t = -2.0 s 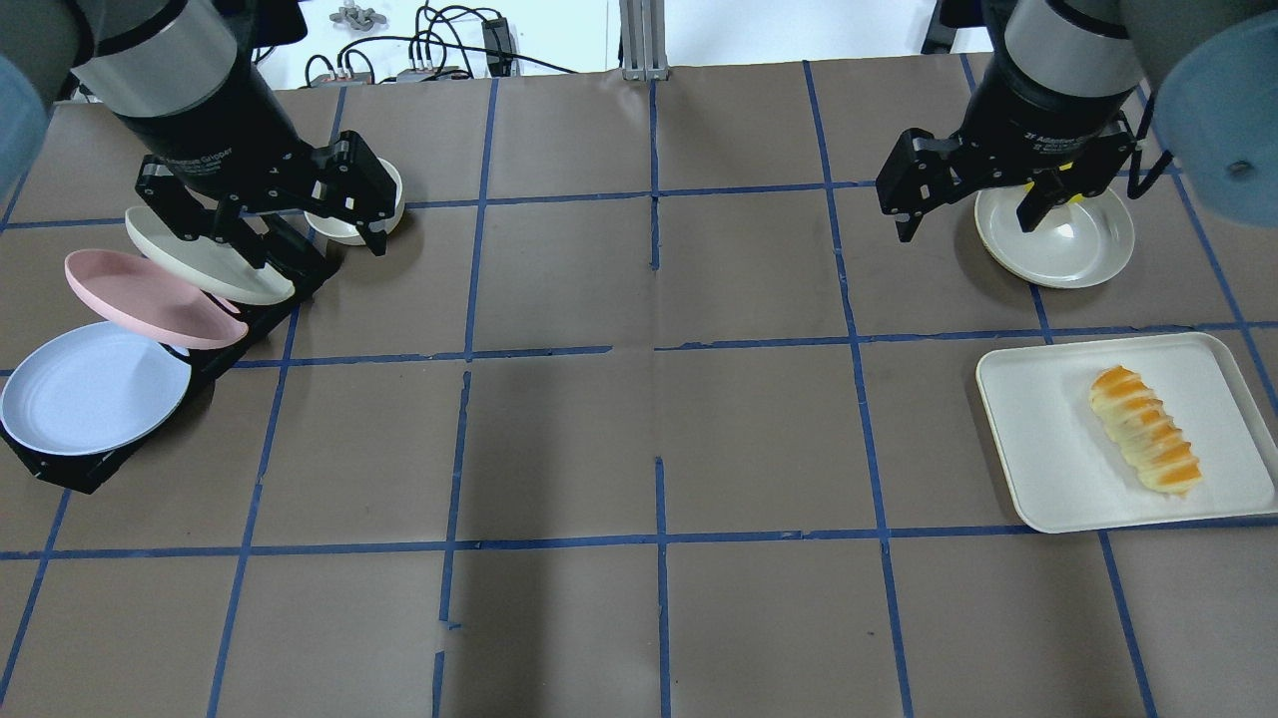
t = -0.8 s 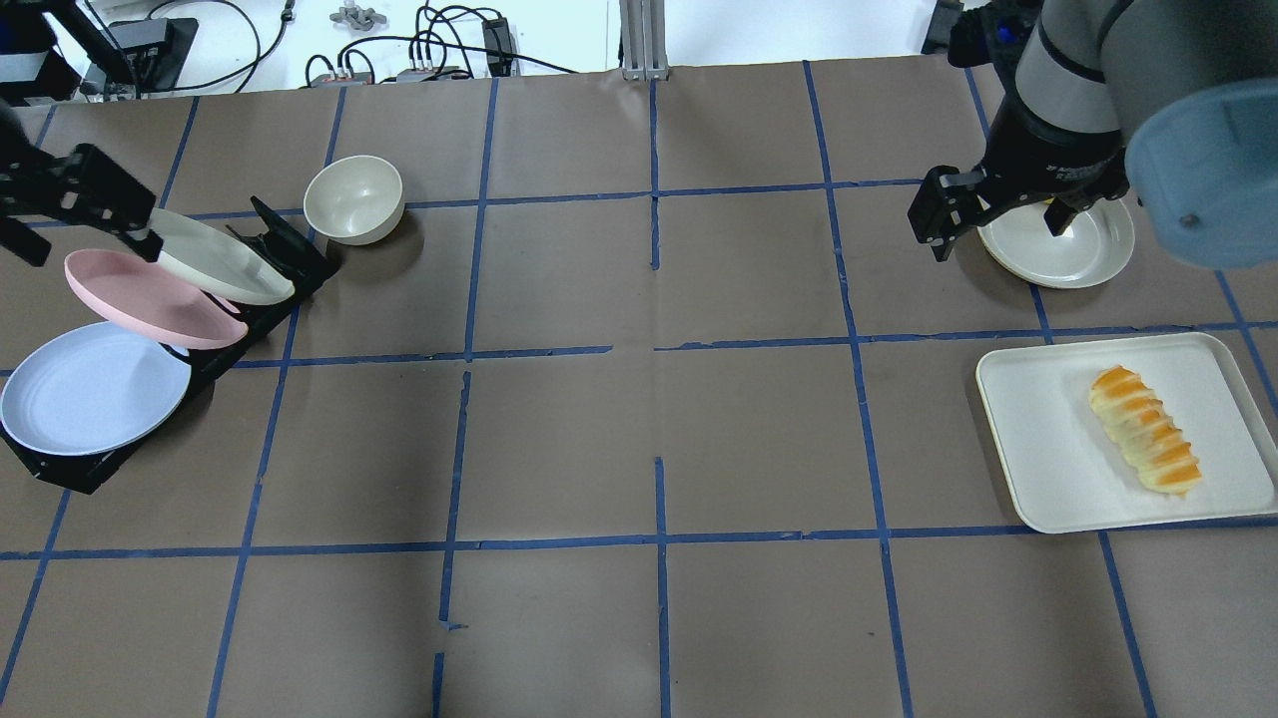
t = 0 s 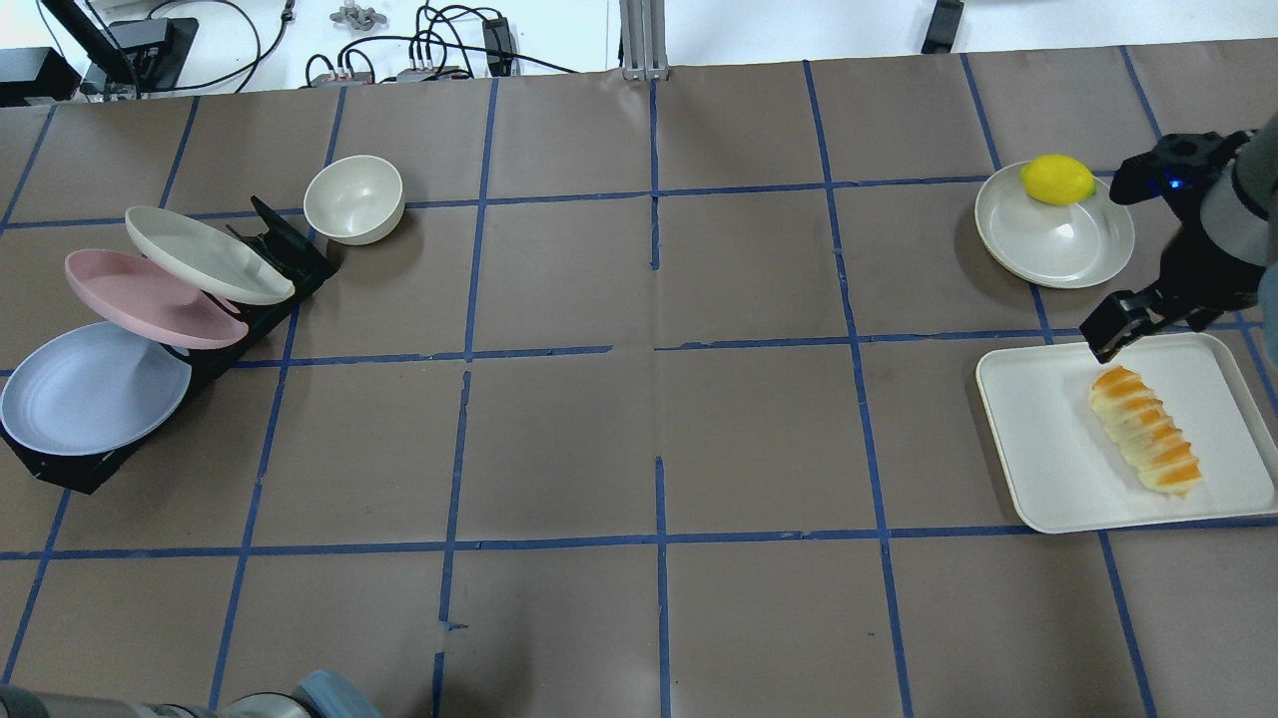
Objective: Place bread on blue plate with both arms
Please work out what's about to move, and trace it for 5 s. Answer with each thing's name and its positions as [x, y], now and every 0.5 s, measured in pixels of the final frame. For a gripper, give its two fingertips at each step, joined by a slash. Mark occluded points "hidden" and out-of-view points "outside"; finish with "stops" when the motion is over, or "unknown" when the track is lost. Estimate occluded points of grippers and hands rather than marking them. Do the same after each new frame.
blue plate: [94, 387] [94, 387] [94, 387] [94, 387] [94, 387] [88, 382] [49, 381] [9, 379] [12, 359] [141, 314] [274, 279]
bread roll: [1144, 427] [1144, 427] [1144, 427] [1144, 427] [1144, 427] [1142, 428] [1150, 421] [1179, 406] [1221, 389] [1252, 370] [1264, 355]
robot's left gripper: outside outside outside outside/[8, 375] outside/[17, 378] outside outside outside outside outside [237, 228]/[241, 229]
robot's right gripper: [1099, 350]/[1189, 322] [1131, 405]/[1217, 389] [1127, 419]/[1206, 407] [1119, 418]/[1193, 408] [1109, 420]/[1180, 411] [1101, 428]/[1160, 421] [1122, 424]/[1141, 421] [1154, 399]/[1167, 396] [1199, 385]/[1213, 383] [1262, 383]/outside outside

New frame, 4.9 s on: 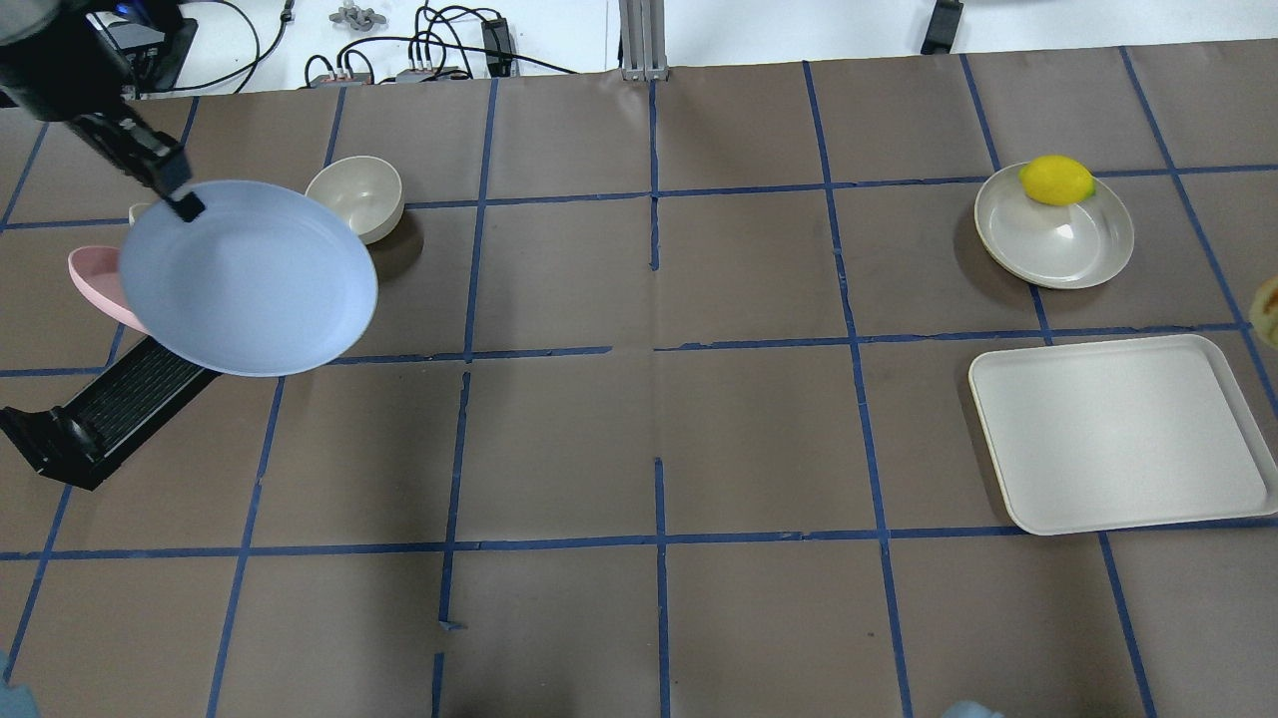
blue plate: [248, 277] [393, 290] [538, 302] [644, 314] [646, 324] [648, 334] stops
bread roll: [1276, 355] [1200, 355] [1121, 355] [1040, 351] [949, 336] [858, 320] [770, 317] [685, 343] [649, 345] stops
robot's left gripper: [182, 220]/[186, 222] [433, 255]/[437, 256] [537, 279]/[541, 280] [586, 284]/[592, 285] [536, 253]/[589, 257] [413, 227]/[499, 238] [322, 238]/[429, 255] [271, 251]/[384, 262] [272, 261]/[385, 270] [273, 254]/[386, 264] [276, 249]/[389, 255]
robot's right gripper: outside [1186, 337]/[1206, 337] [1105, 331]/[1125, 332] [1017, 335]/[1036, 335] [961, 331]/[979, 330] [847, 318]/[863, 316] [744, 299]/[757, 297] [670, 336]/[682, 334] [645, 334]/[657, 332] [641, 331]/[652, 329] [639, 335]/[668, 329]

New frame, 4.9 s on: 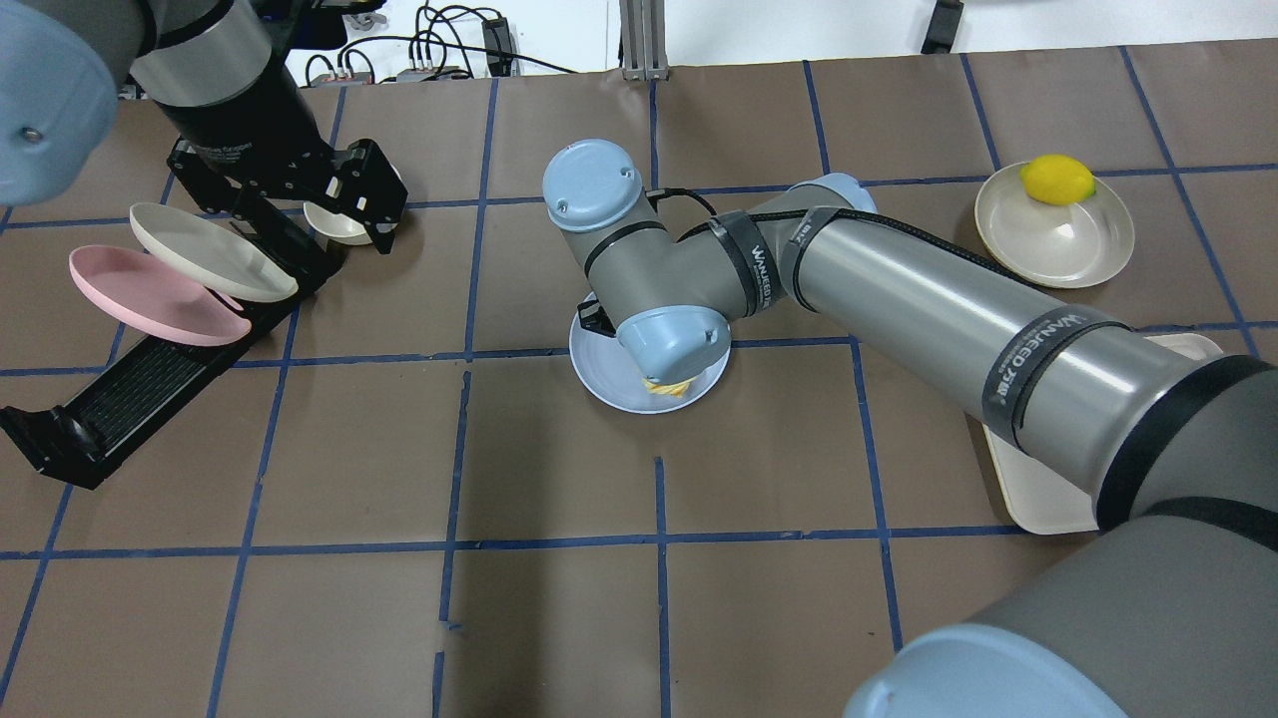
robot's right gripper: [641, 334]/[663, 329] [620, 339]/[685, 325] [619, 321]/[690, 306] [641, 284]/[720, 267] [793, 202]/[889, 180] [953, 128]/[1064, 121] [980, 189]/[1099, 185] [934, 261]/[1050, 253] [886, 219]/[1000, 202] stops

